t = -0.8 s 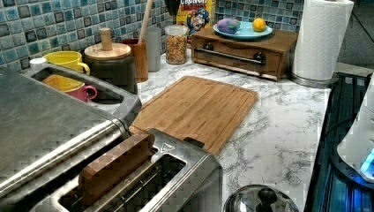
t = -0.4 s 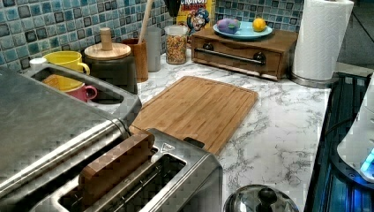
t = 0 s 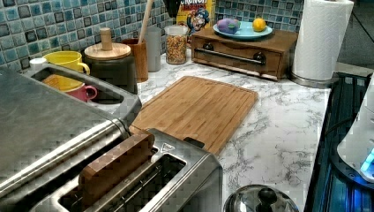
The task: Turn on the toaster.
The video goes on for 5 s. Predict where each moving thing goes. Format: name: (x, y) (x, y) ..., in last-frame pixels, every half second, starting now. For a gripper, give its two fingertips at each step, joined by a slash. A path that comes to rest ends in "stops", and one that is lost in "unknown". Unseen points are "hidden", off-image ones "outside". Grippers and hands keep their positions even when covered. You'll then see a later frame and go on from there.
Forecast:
black robot gripper: (175, 16)/(172, 15) (169, 35)/(168, 33) (164, 53)/(165, 51) (171, 80)/(173, 78) (188, 98)/(192, 96) (196, 104)/(199, 102) (191, 118)/(195, 116) (197, 141)/(201, 138) (194, 140)/(198, 138) (192, 141)/(196, 138) (191, 151)/(195, 149)

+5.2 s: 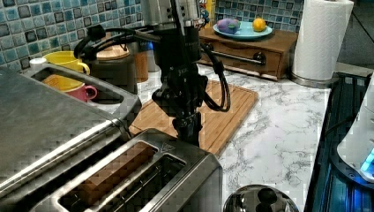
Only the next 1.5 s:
brown wooden toast slice: (117, 182) (116, 192) stops
black robot gripper: (189, 158)/(193, 156) (187, 172)/(191, 170) stops

